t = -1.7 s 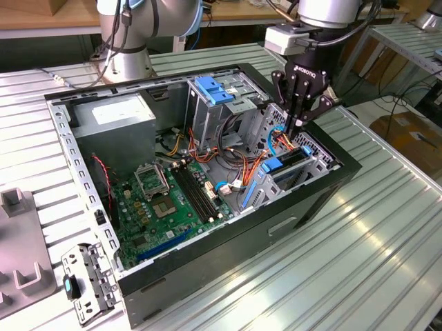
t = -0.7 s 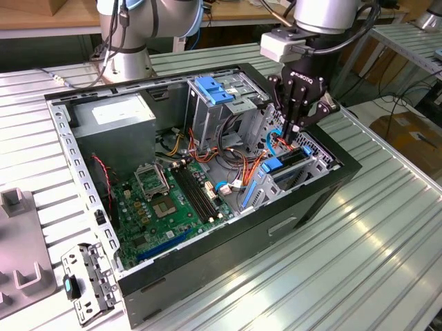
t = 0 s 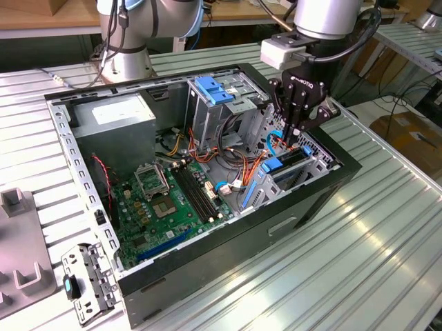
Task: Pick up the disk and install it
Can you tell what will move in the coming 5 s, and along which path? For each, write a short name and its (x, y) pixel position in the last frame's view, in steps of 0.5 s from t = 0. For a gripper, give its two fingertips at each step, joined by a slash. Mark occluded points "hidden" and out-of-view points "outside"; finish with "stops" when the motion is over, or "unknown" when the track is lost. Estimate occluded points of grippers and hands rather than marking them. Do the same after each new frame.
gripper: (289, 139)/(292, 140) (289, 139)/(291, 141) (289, 139)/(291, 141) (288, 137)/(293, 142) (289, 137)/(295, 142) (288, 139)/(293, 143) (285, 144)/(287, 146) (285, 144)/(287, 146) (283, 143)/(289, 147) (280, 140)/(288, 146) (276, 136)/(283, 143)

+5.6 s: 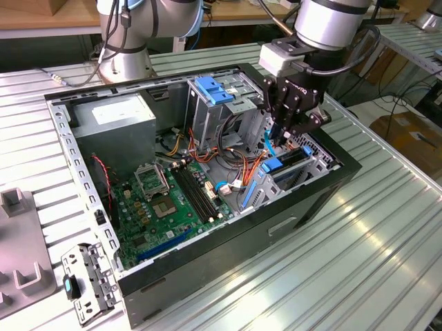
gripper: (275, 136)/(282, 142) (278, 139)/(280, 141) (280, 141)/(282, 143) (282, 142)/(284, 144) (285, 144)/(287, 147) stops

